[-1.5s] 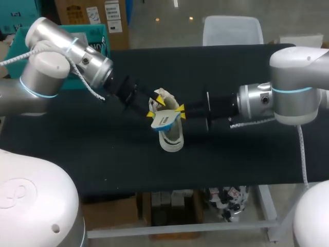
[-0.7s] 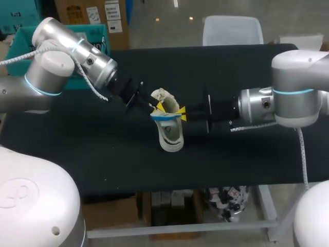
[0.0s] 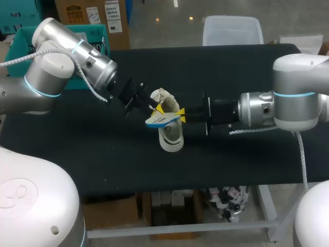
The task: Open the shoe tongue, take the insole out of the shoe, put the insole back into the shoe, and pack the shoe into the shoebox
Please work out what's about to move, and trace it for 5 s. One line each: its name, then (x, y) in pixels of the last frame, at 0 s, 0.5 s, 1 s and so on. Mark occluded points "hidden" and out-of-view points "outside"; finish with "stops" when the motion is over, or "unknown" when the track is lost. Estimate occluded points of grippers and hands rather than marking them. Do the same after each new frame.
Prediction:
robot's right gripper: (179, 117) (177, 122) (176, 121) (179, 122) (178, 123) (179, 123) (178, 122) (176, 122) (178, 124) stops

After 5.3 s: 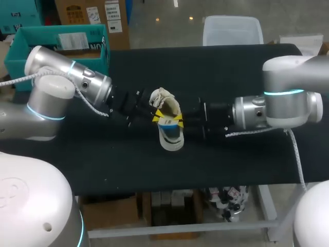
robot's left gripper: (161, 116) (162, 116) (162, 118) (163, 118) (163, 116) (164, 117) (165, 117) (165, 119) (165, 118) (167, 119) (168, 120)

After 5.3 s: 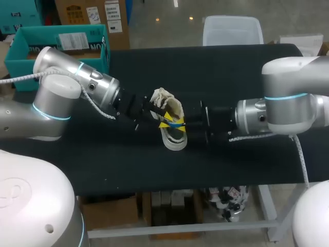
robot's left gripper: (169, 121) (167, 121) (168, 121) (168, 121) (161, 115) (149, 104) (140, 99) (133, 94) (122, 92) (118, 92) (118, 93)
robot's right gripper: (179, 126) (178, 125) (179, 125) (180, 127) (182, 129) (181, 133) (181, 130) (181, 122) (183, 125) (180, 130) (177, 134)

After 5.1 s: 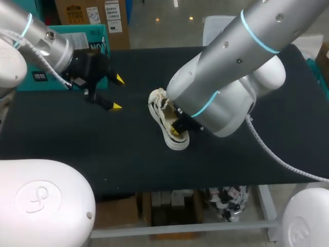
black and white canvas shoe: (169, 119) (169, 119) (169, 119) (169, 119) (169, 119) (169, 119) (169, 119) (169, 119) (169, 119) (170, 118) (155, 107)
white and blue insole: (170, 121) (170, 121) (170, 121) (170, 121) (170, 121) (170, 121) (170, 121) (170, 121) (170, 121) (171, 121) (154, 110)
robot's left gripper: (118, 93) (118, 97) (119, 98) (134, 105) (138, 113) (141, 112) (149, 110) (155, 109) (157, 108) (160, 106) (148, 89)
robot's right gripper: (175, 131) (179, 113) (189, 108) (193, 105) (196, 100) (202, 100) (207, 96) (212, 98) (212, 97) (213, 96) (214, 92)

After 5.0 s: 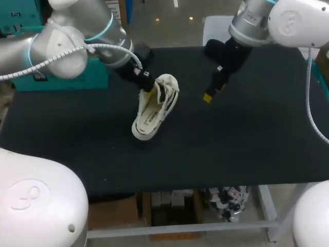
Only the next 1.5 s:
black and white canvas shoe: (155, 107) (114, 80) (73, 53) (48, 37)
white and blue insole: (154, 110) (113, 84) (71, 58) (47, 42)
robot's left gripper: (148, 89) (122, 63) (71, 30) (34, 12)

